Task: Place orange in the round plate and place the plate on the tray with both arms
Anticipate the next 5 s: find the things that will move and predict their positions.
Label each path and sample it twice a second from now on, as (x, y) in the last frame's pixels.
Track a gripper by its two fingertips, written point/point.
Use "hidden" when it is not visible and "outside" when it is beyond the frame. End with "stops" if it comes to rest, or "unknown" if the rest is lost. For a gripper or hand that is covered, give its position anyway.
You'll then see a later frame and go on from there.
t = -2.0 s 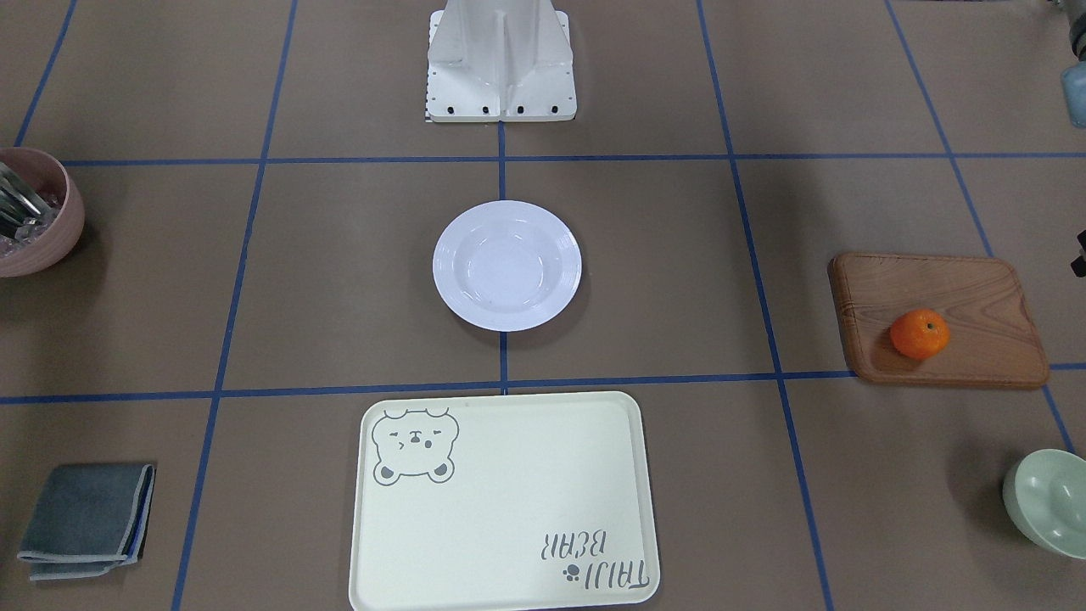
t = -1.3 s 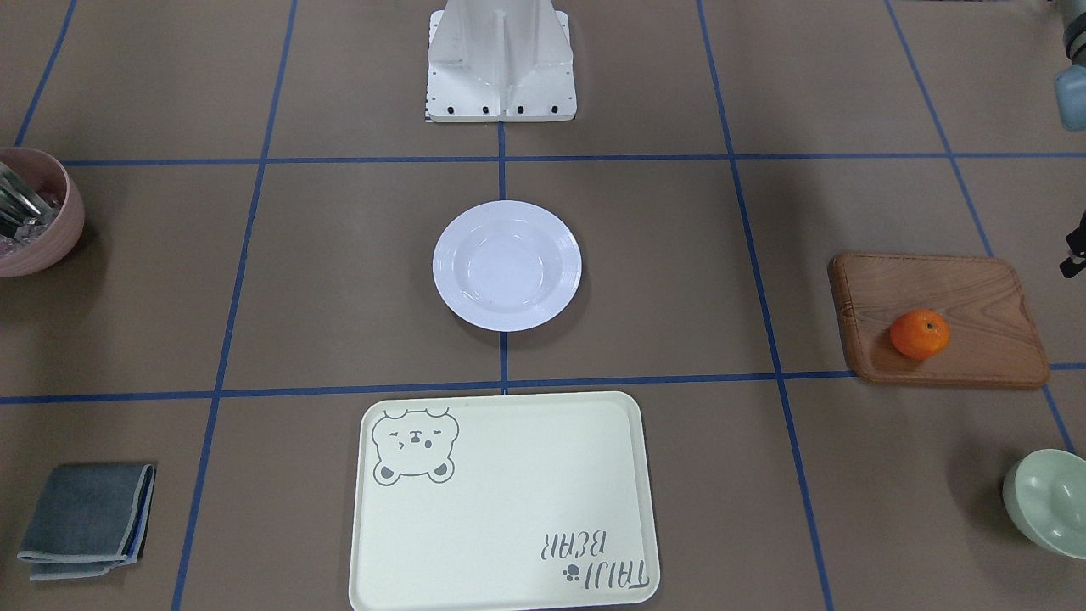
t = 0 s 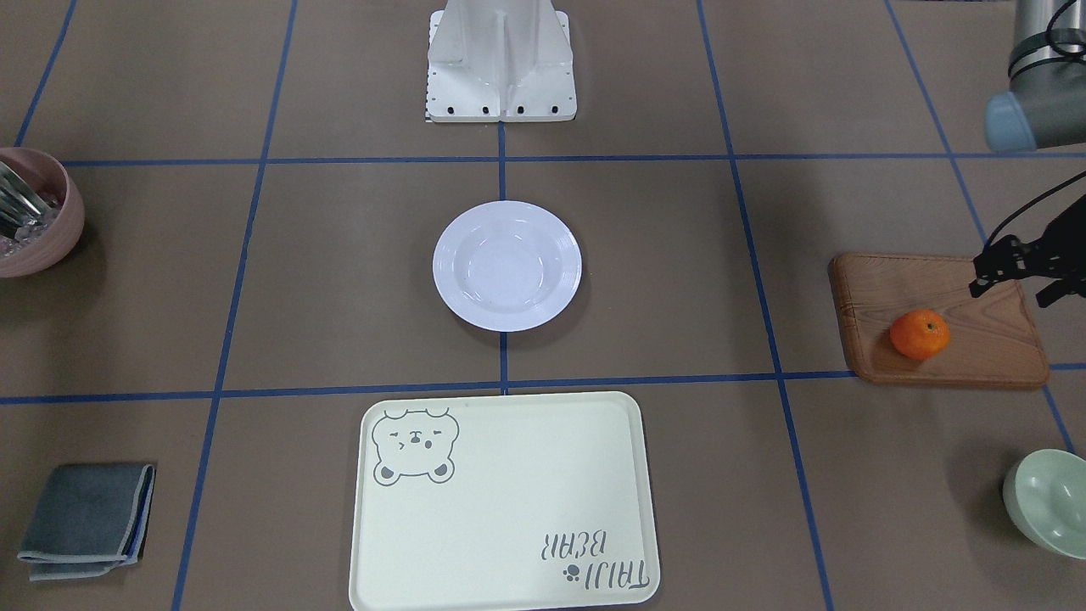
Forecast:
orange: (920, 334) (920, 334) (920, 334) (919, 335) (918, 336) (870, 330) (805, 321) (702, 300) (599, 278) (502, 258) (502, 258)
robot's left gripper: (1036, 302)/(974, 292) (960, 327)/(899, 316) (955, 337)/(895, 324) (952, 339)/(893, 325) (945, 342)/(888, 328) (927, 344)/(882, 333) (817, 318)/(771, 315) (616, 257)/(570, 260) (524, 248)/(479, 253) (526, 254)/(482, 261) (539, 257)/(485, 264)
robot's right gripper: outside outside outside outside outside outside outside outside outside (95, 291)/(16, 309) (263, 268)/(191, 281)

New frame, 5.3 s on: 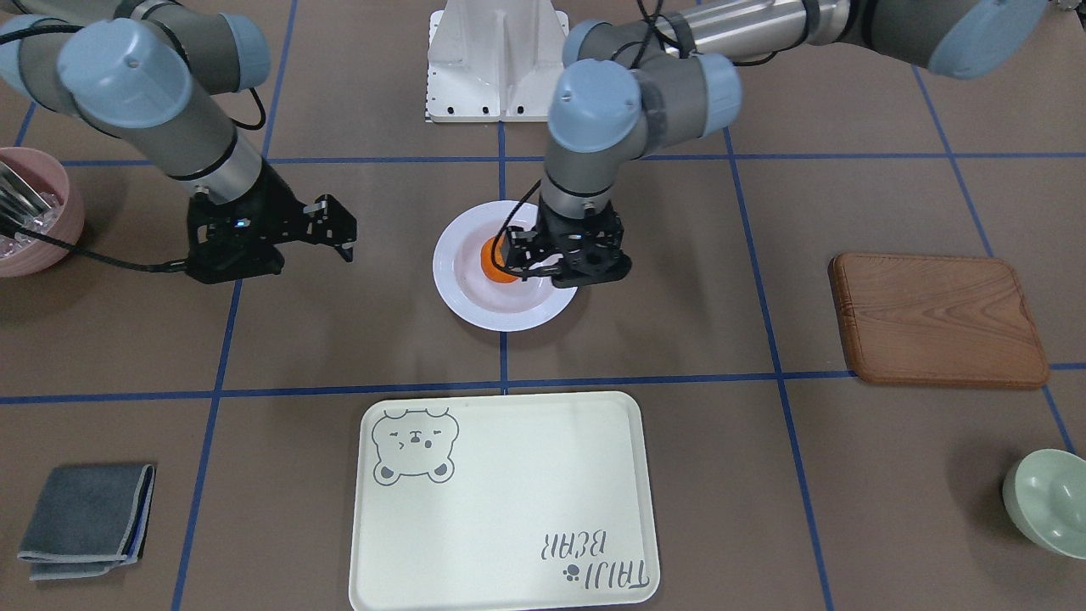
orange: (502, 258) (502, 258) (502, 258) (502, 258) (509, 258) (516, 258) (524, 280) (533, 312) (531, 376) (516, 475) (507, 501)
white round plate: (507, 265) (507, 265) (507, 265) (507, 265) (513, 265) (519, 265) (520, 278) (518, 297) (515, 352) (509, 448) (505, 475)
robot's left gripper: (588, 266)/(528, 274) (742, 270)/(678, 273) (808, 271)/(743, 272) (816, 272)/(750, 274) (819, 271)/(754, 273) (820, 270)/(755, 272) (821, 267)/(756, 269) (823, 266)/(758, 268) (834, 267)/(769, 269) (847, 254)/(780, 257) (845, 253)/(778, 256)
robot's right gripper: (345, 255)/(280, 268) (430, 254)/(372, 264) (450, 286)/(410, 292) (457, 276)/(427, 285) (465, 262)/(436, 271) (476, 258)/(457, 264) (481, 249)/(478, 250) (470, 261)/(468, 262) (464, 318)/(463, 318) (466, 399)/(465, 399) (466, 441)/(465, 440)

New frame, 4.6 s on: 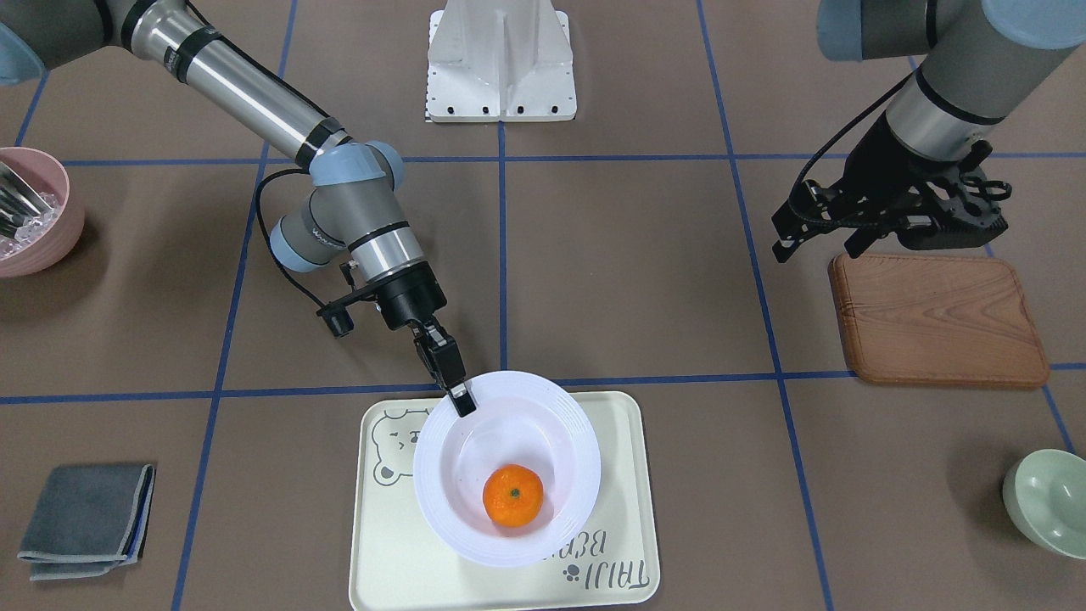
orange: (512, 496) (506, 503) (499, 510) stops
white round plate: (507, 468) (504, 477) (501, 486) stops
robot's left gripper: (846, 253)/(780, 256) (845, 253)/(778, 256) (846, 254)/(779, 257) (847, 256)/(781, 259) (852, 258)/(784, 261) (902, 273)/(829, 268) (1022, 291)/(942, 280) outside/(1084, 265) outside outside outside
robot's right gripper: (469, 411)/(468, 411) (467, 441)/(466, 440) (475, 431)/(471, 428) (457, 388)/(447, 381) (416, 311)/(402, 312) (342, 316)/(302, 327) (116, 357)/(49, 374) outside outside outside outside

